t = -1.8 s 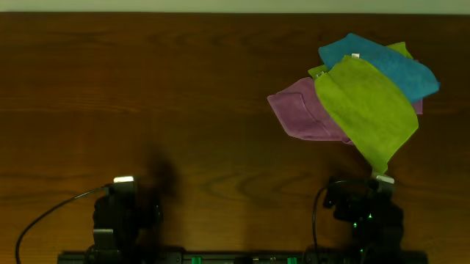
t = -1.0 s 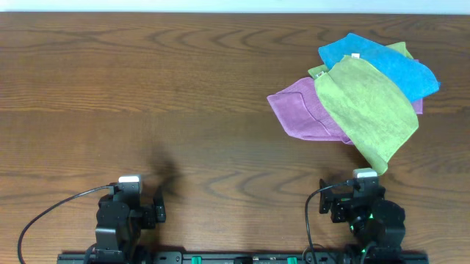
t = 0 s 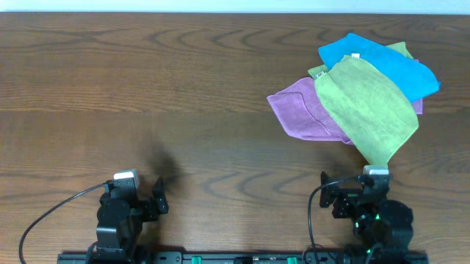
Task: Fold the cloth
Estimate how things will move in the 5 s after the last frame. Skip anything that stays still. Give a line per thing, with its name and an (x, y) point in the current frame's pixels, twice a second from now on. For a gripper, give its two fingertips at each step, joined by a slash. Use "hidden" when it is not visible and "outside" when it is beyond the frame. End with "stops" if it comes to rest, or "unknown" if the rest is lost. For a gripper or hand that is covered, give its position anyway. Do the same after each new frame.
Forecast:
green cloth: (366, 109) (366, 109) (366, 109) (366, 109) (366, 109) (366, 109) (367, 109) (368, 108) (336, 104) (283, 100) (229, 95)
robot's right gripper: (323, 174)/(359, 174) (340, 141)/(378, 151) (326, 131)/(361, 142) (336, 103)/(373, 110) (328, 83)/(360, 85) (330, 86)/(360, 82) (338, 85)/(350, 83) (344, 83)/(344, 83) (349, 74)/(349, 74) (311, 22)/(311, 22) (280, 70)/(318, 55)

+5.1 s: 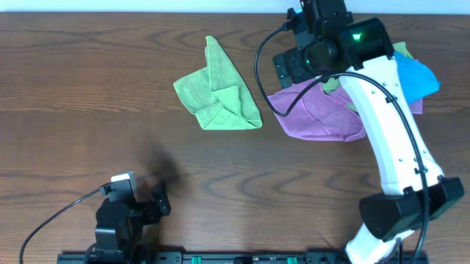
robot's left gripper: (130, 188)/(163, 182) (150, 191)/(176, 183) (169, 181)/(186, 171) (180, 170)/(198, 158) (183, 146)/(211, 139) (165, 141)/(196, 134) (152, 138)/(185, 130) (152, 138)/(185, 130) (151, 138)/(184, 130) (152, 138)/(185, 130) (167, 142)/(197, 133)
robot's right gripper: (279, 72)/(318, 58) (266, 84)/(302, 72) (256, 98)/(288, 82) (251, 109)/(281, 92) (241, 115)/(265, 100) (230, 116)/(250, 102) (226, 109)/(242, 99) (229, 88)/(242, 82) (231, 91)/(241, 87) (239, 96)/(239, 96) (271, 71)/(271, 71)

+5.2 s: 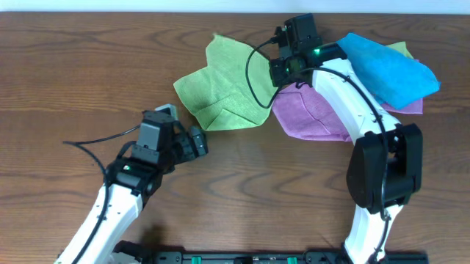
green cloth: (229, 86) (229, 85) (229, 85) (229, 85) (229, 86) (229, 86) (229, 87) (229, 89) (229, 94) (228, 102) (231, 103)
robot's left gripper: (175, 144)/(205, 135) (200, 131)/(227, 121) (203, 121)/(231, 114) (205, 109)/(236, 104) (203, 121)/(233, 119) (207, 118)/(237, 116) (215, 121)/(244, 119) (230, 133)/(259, 132) (220, 143)/(250, 144) (205, 150)/(235, 154) (182, 147)/(212, 155)
robot's right gripper: (278, 73)/(278, 73) (278, 71)/(278, 71) (279, 74)/(279, 74) (280, 77)/(280, 77) (280, 77)/(280, 77) (279, 76)/(279, 76) (279, 75)/(279, 75) (279, 74)/(279, 74) (281, 78)/(281, 78) (286, 107)/(287, 106) (264, 110)/(297, 100)

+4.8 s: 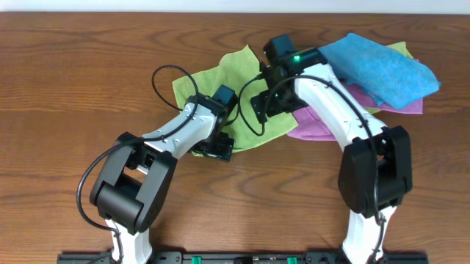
robot's left gripper: (191, 150)/(222, 158) (175, 148)/(206, 155) (202, 166)/(230, 173) (201, 165)/(229, 174) (192, 122)/(224, 124) (185, 117)/(217, 114) (184, 119)/(215, 115) (175, 114)/(202, 106) (179, 105)/(203, 97) (175, 98)/(197, 90) (172, 92)/(193, 83)
robot's right gripper: (259, 118)/(290, 107) (279, 101)/(312, 94) (276, 96)/(309, 90) (270, 94)/(303, 88) (263, 98)/(293, 90) (251, 112)/(269, 104) (256, 108)/(270, 101) (257, 113)/(268, 108) (257, 113)/(268, 108) (258, 114)/(269, 109) (254, 120)/(264, 115)

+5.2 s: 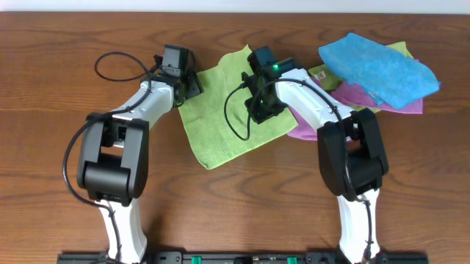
green cloth: (231, 107) (231, 107) (231, 107) (231, 107) (232, 107) (229, 110) (223, 116) (219, 120) stops
robot's left gripper: (175, 94)/(195, 85) (175, 95)/(192, 88) (168, 95)/(181, 88) (164, 95)/(176, 90) (164, 96)/(176, 90) (164, 93)/(176, 87) (164, 83)/(177, 77) (162, 89)/(175, 82) (156, 102)/(174, 96) (149, 146)/(168, 143) (159, 175)/(175, 173)
robot's right gripper: (254, 120)/(264, 115) (256, 122)/(265, 118) (245, 126)/(251, 124) (252, 121)/(256, 121) (270, 116)/(274, 116) (267, 124)/(270, 124) (254, 140)/(256, 140) (245, 148)/(263, 152) (254, 143)/(280, 145) (252, 144)/(281, 143) (258, 157)/(288, 155)

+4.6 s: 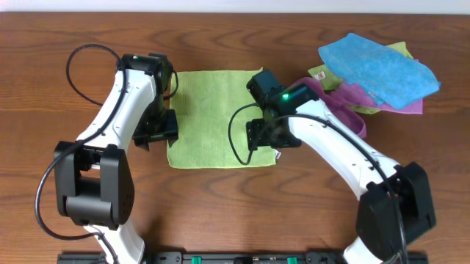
robot's left gripper: (149, 149)/(169, 147) (161, 176)/(177, 174) (158, 167)/(172, 165) (158, 159)/(174, 157) (160, 160)/(176, 157) (165, 159)/(177, 155) (167, 161)/(176, 157) (168, 160)/(175, 157) (168, 160)/(175, 157) (170, 158)/(174, 157) (174, 158)/(174, 158)
robot's right gripper: (253, 146)/(282, 144) (256, 156)/(285, 154) (250, 162)/(273, 157) (259, 156)/(283, 149) (261, 152)/(285, 146) (265, 149)/(288, 143) (267, 153)/(284, 151) (265, 158)/(276, 157) (264, 160)/(273, 160) (270, 158)/(272, 158) (270, 157)/(270, 157)

